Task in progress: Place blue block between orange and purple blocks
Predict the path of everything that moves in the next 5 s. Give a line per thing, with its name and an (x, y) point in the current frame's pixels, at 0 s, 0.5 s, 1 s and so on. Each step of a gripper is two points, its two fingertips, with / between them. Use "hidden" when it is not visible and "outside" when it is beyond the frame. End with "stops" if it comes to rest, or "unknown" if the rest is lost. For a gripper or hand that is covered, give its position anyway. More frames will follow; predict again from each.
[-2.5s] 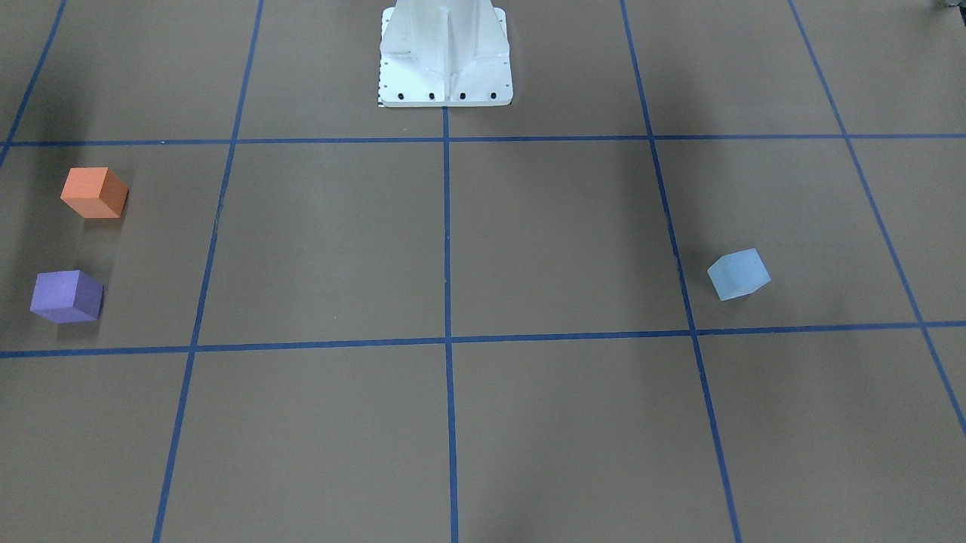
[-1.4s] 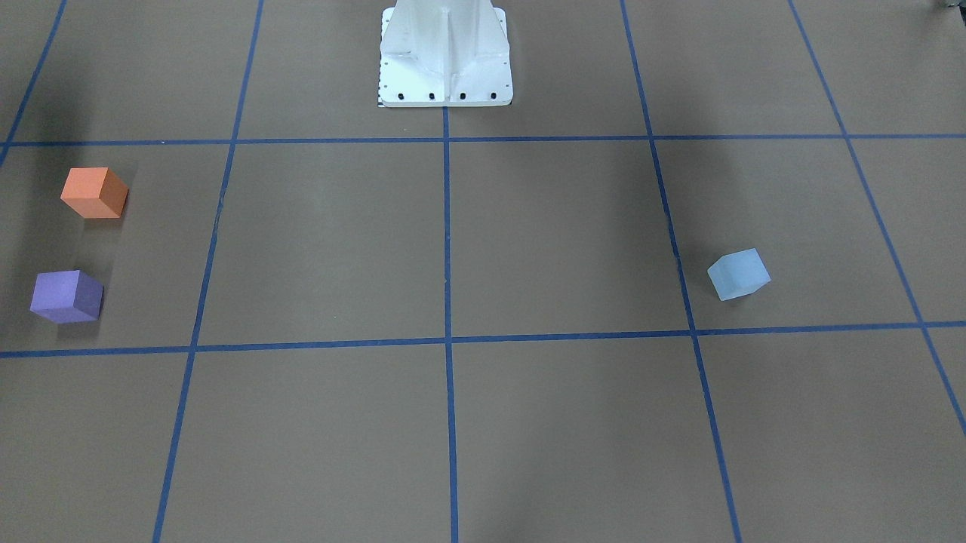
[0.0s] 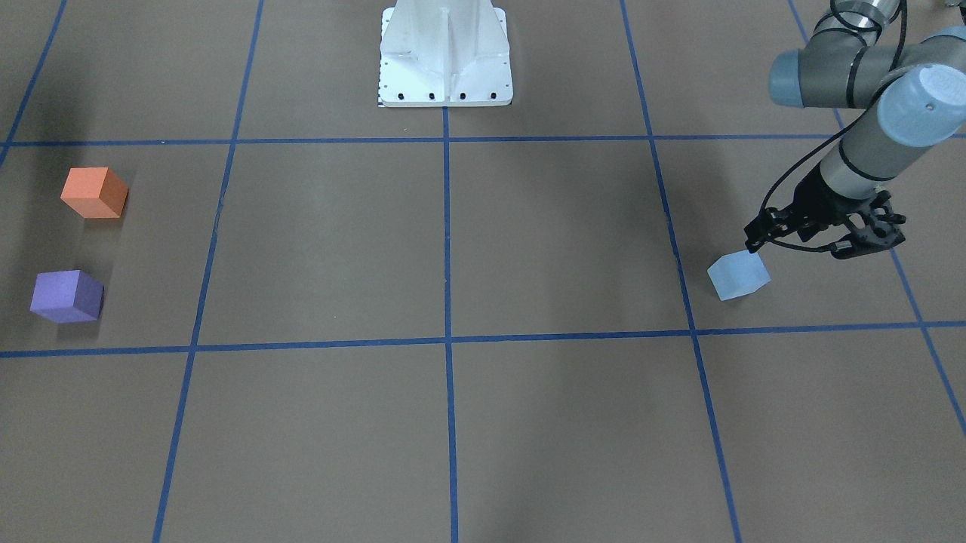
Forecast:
light blue block: (738, 275) (738, 275) (725, 276) (710, 277) (671, 274) (528, 253) (469, 238) (445, 231) stops
robot's left gripper: (799, 238)/(751, 248) (765, 263)/(717, 270) (766, 279)/(717, 284) (744, 279)/(712, 281) (665, 282)/(630, 281) (537, 259)/(502, 257) (481, 243)/(449, 241) (458, 238)/(425, 238) (475, 242)/(422, 241) (584, 221)/(525, 214) (830, 226)/(763, 208)
robot's right gripper: outside outside outside outside outside outside outside outside outside outside (106, 196)/(47, 204)

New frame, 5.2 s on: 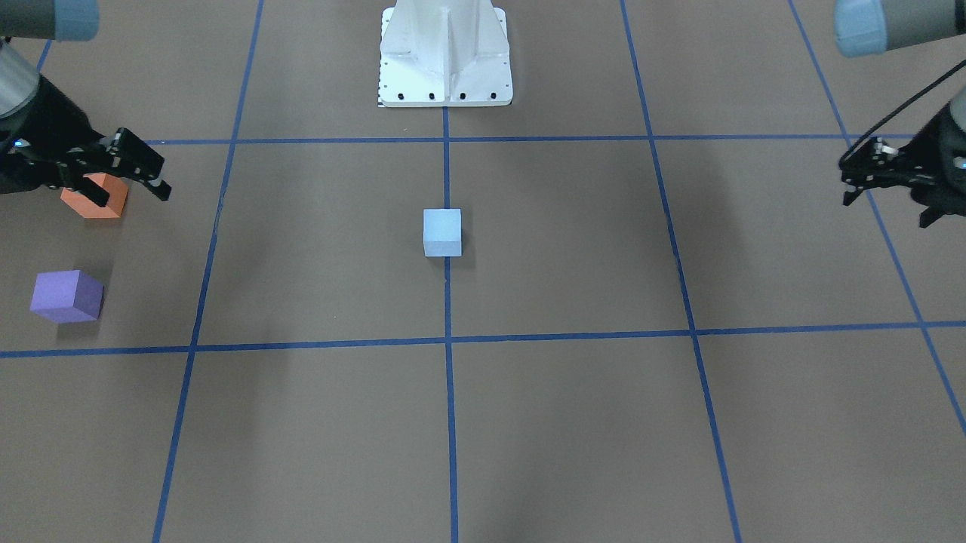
light blue block: (442, 232) (442, 232) (442, 232) (442, 232) (442, 232) (404, 234) (344, 237) (284, 240) (159, 241) (69, 242) (61, 243)
robot's left gripper: (916, 222)/(846, 202) outside outside outside outside outside outside outside stops
robot's right gripper: (167, 197)/(110, 203) (341, 188)/(284, 189) (437, 202)/(382, 203) (463, 221)/(409, 221) (464, 232)/(412, 233) (466, 238)/(418, 238) (449, 239)/(415, 240) (355, 240)/(317, 241) (165, 245)/(122, 247) (83, 237)/(43, 239) (85, 251)/(50, 251)

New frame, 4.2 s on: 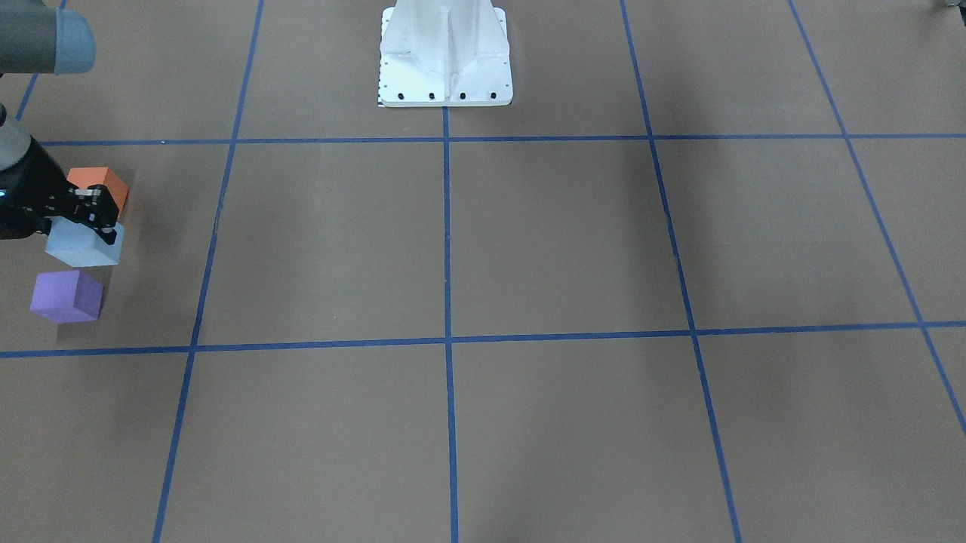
light blue block: (85, 241) (55, 243) (69, 243) (88, 243) stops
robot's right gripper: (111, 241)/(69, 244) (77, 243)/(40, 243) (98, 252)/(63, 252) (109, 238)/(58, 244) (26, 217)/outside outside outside stops

